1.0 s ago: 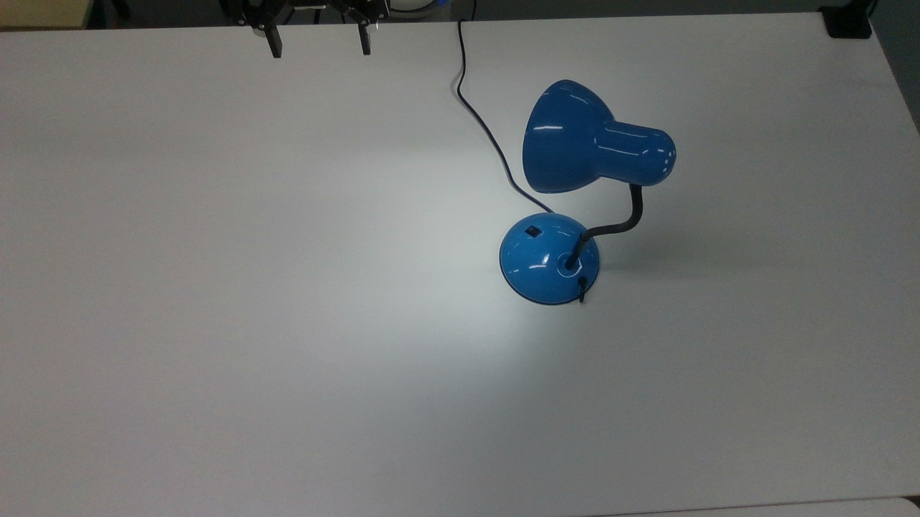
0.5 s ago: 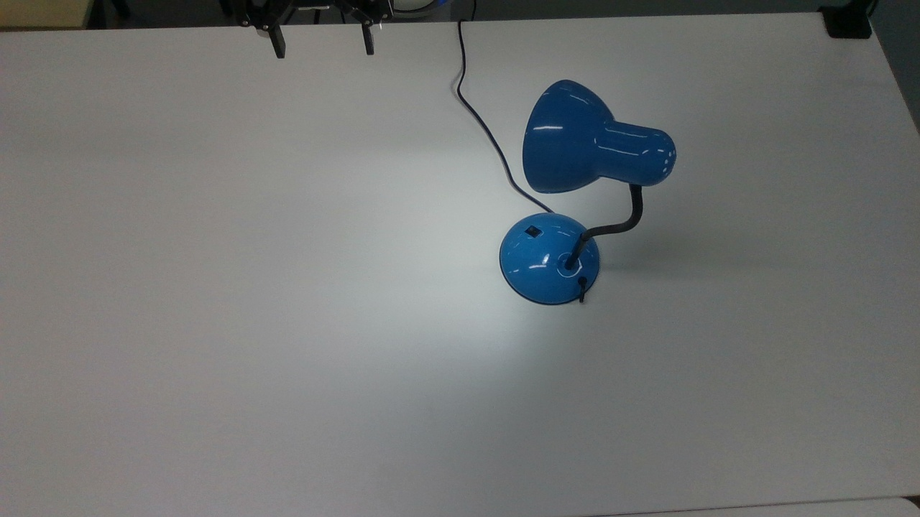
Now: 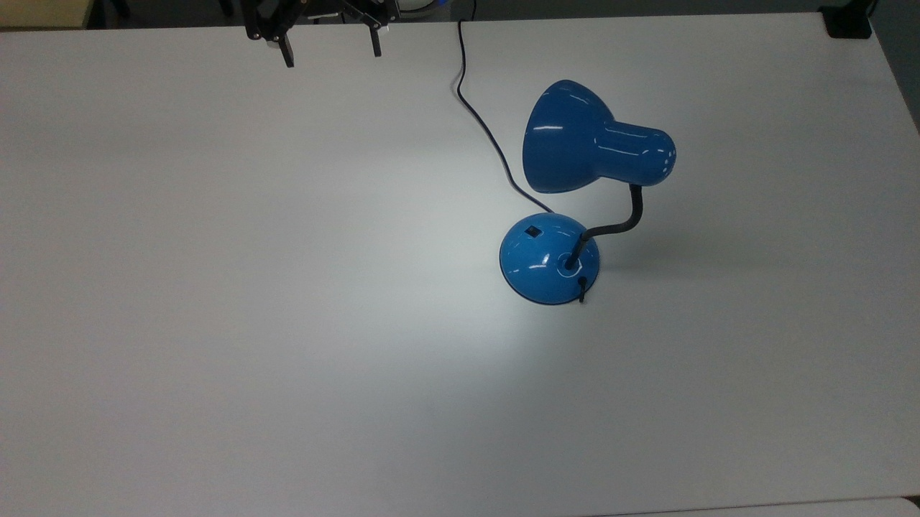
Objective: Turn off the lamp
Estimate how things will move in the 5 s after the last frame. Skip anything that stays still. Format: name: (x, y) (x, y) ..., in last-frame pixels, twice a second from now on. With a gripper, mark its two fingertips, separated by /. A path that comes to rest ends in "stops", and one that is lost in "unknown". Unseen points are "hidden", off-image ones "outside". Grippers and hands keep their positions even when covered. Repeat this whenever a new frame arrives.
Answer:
black robot gripper: (290, 66)/(378, 56) (367, 108)/(427, 95) (463, 187)/(479, 185) (512, 219)/(518, 218) (529, 232)/(535, 231) (529, 237)/(535, 237) (530, 236)/(536, 236) (527, 235)/(533, 235) (505, 231)/(511, 231) (471, 199)/(479, 199) (388, 113)/(430, 112)

